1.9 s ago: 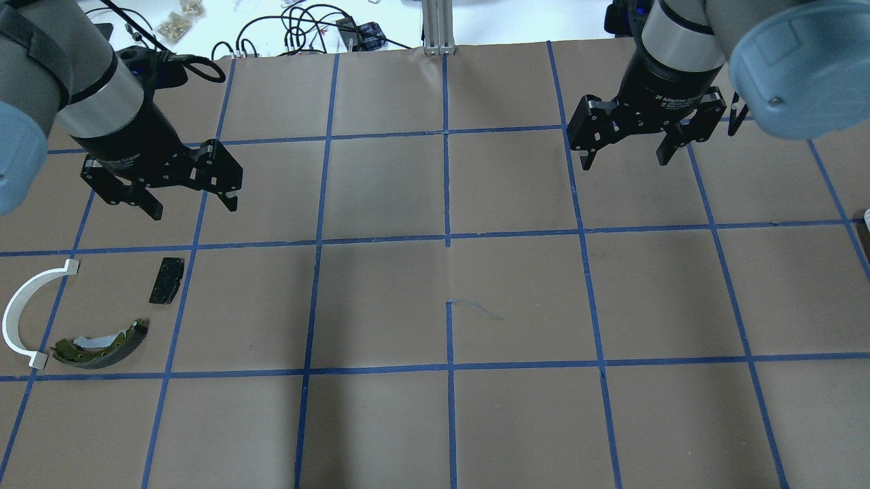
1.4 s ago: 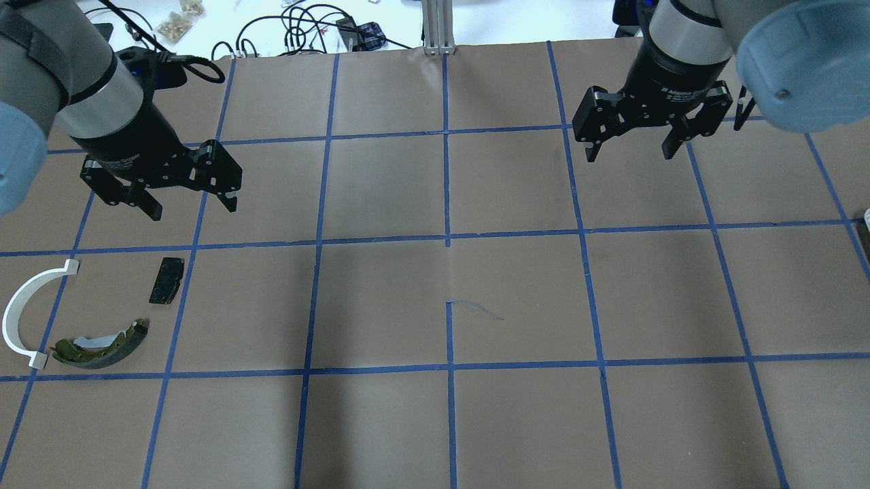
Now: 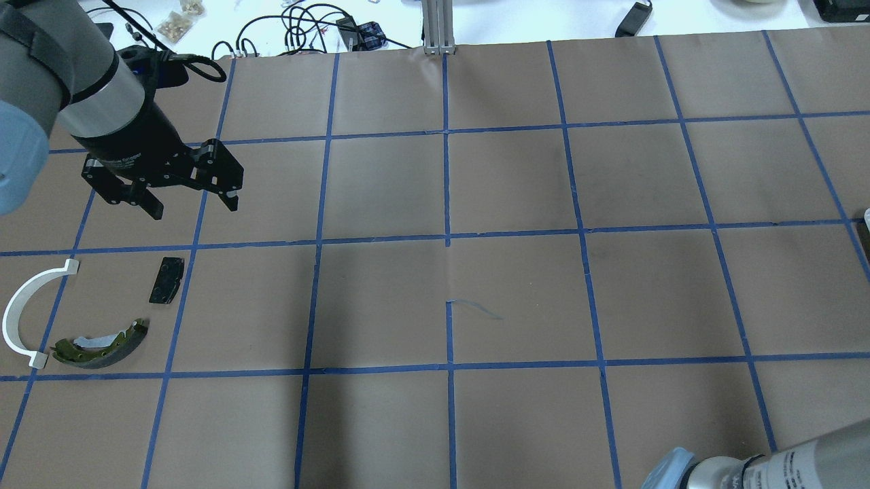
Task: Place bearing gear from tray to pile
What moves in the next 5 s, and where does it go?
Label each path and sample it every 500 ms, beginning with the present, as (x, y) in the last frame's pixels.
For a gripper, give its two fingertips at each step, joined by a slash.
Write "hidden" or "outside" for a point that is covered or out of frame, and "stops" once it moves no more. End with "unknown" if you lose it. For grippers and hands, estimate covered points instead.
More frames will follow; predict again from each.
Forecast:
small black bearing gear: hidden hidden hidden hidden hidden hidden hidden hidden (761, 204) (654, 227) (488, 263)
robot's left gripper: (165, 214)/(233, 206) (165, 214)/(233, 206) (165, 214)/(233, 206) (163, 213)/(231, 205) (160, 212)/(229, 204) (156, 209)/(226, 201) (154, 195)/(224, 186) (154, 185)/(224, 176) (145, 178)/(217, 170) (162, 182)/(229, 174) (178, 165)/(243, 159)
robot's right gripper: outside outside outside outside outside outside outside outside (863, 203)/outside (643, 200)/(658, 202) (454, 248)/(467, 253)

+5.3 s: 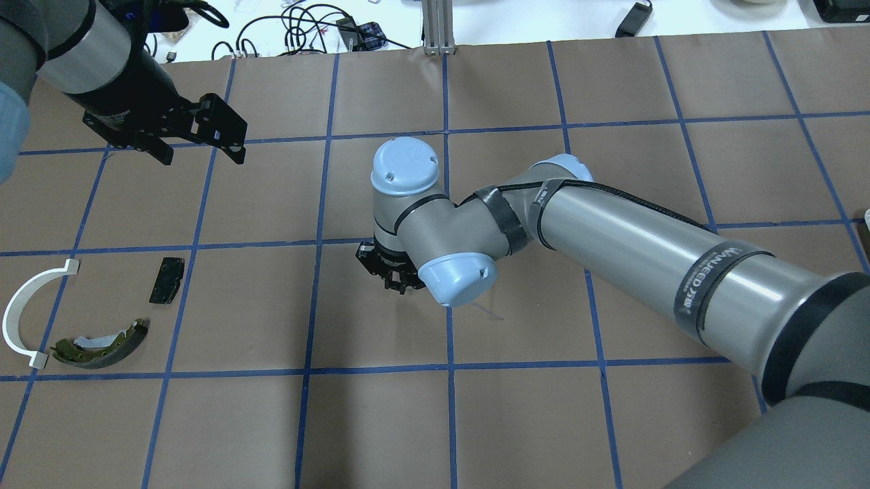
small black bearing gear: (391, 284) (391, 284) (391, 284) (391, 284) (391, 284) (391, 284) (391, 284) (391, 284) (391, 284) (391, 284) (366, 265)
robot's left gripper: (175, 160)/(241, 159) (162, 192)/(229, 195) (181, 210)/(245, 212) (265, 220)/(320, 221) (332, 252)/(383, 258) (357, 256)/(405, 263) (360, 262)/(401, 269) (364, 268)/(400, 274) (369, 272)/(405, 279) (373, 276)/(404, 282) (383, 278)/(394, 280)
robot's right gripper: (409, 285)/(421, 289) (405, 265)/(442, 272) (529, 198)/(583, 198) (715, 174)/(776, 168) (867, 195)/outside outside outside outside outside outside outside

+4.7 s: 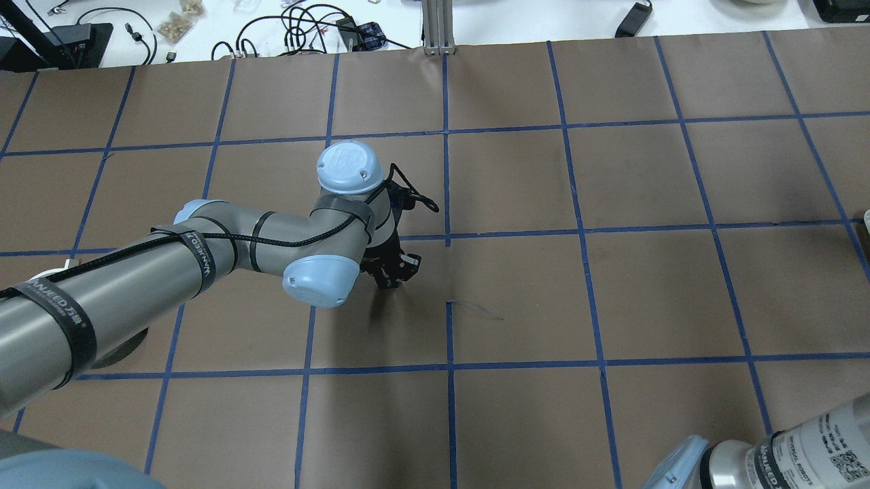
small black bearing gear: (391, 284) (344, 249) (296, 214) (185, 204) (109, 244) (122, 281) (124, 287) stops
small black bearing gear: hidden hidden (674, 205) (572, 238) (437, 286) (404, 308) stops
robot's left gripper: (379, 279)/(398, 283) (378, 268)/(390, 270) (309, 216)/(321, 217) (176, 202)/(188, 201) (105, 245)/(117, 244) (120, 280)/(131, 279) (122, 287)/(133, 286) (118, 289)/(134, 288) (100, 277)/(144, 275) (162, 223)/(211, 222) (267, 215)/(316, 220)
robot's right gripper: outside outside (719, 190)/(735, 190) (575, 236)/(590, 236) (447, 289)/(460, 288) (416, 308)/(431, 309) (431, 267)/(479, 269) (533, 203)/(594, 201) (571, 142)/(646, 139) (577, 125)/(651, 120) (577, 126)/(652, 119)

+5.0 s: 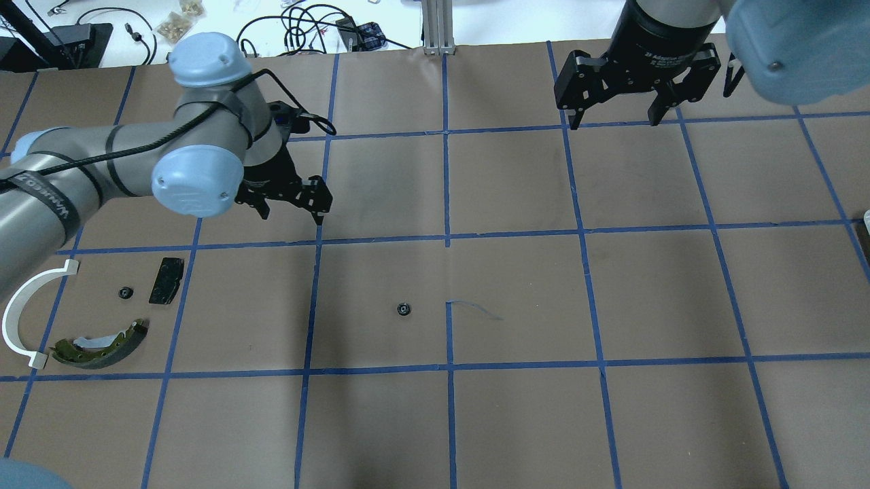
small black bearing gear: (404, 308) (404, 308) (404, 308) (404, 308) (404, 308) (404, 308) (398, 311) (395, 304) (321, 289) (226, 272) (131, 255)
robot's left gripper: (269, 216)/(318, 220) (343, 236)/(392, 241) (366, 268)/(412, 275) (380, 283)/(423, 289) (382, 293)/(422, 299) (384, 297)/(418, 302) (397, 302)/(405, 303) (395, 295)/(403, 297) (352, 255)/(360, 255) (242, 209)/(249, 208) (128, 230)/(135, 229)
robot's right gripper: (578, 126)/(652, 119) (591, 124)/(668, 118) (598, 131)/(675, 125) (600, 132)/(677, 127) (600, 136)/(677, 131) (601, 139)/(677, 134) stops

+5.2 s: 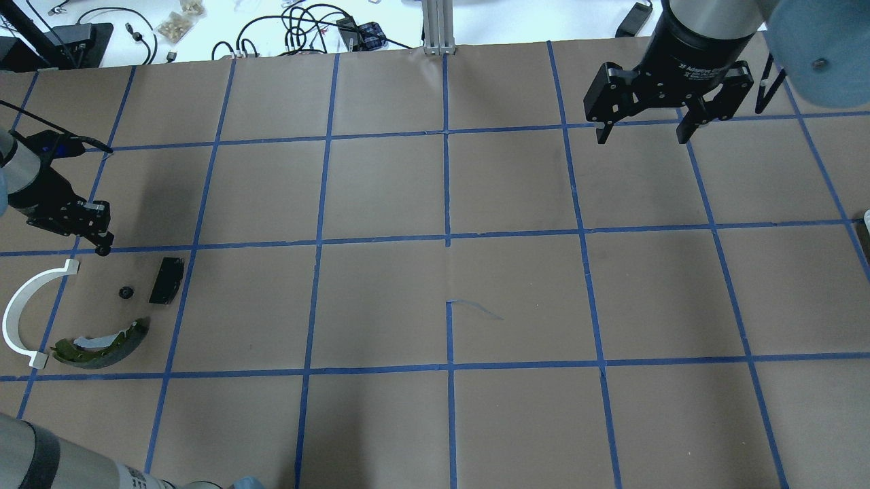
small black bearing gear: (102, 250) (103, 264) (104, 278) (105, 290) stops
robot's left gripper: (107, 240)/(114, 239) (100, 262)/(106, 261) (103, 272)/(110, 272) (109, 282)/(115, 281) (97, 280)/(121, 279) (71, 261)/(110, 260) (97, 199)/(143, 197) (175, 162)/(230, 161) (201, 165)/(264, 167) (206, 171)/(269, 173) (212, 177)/(275, 181)

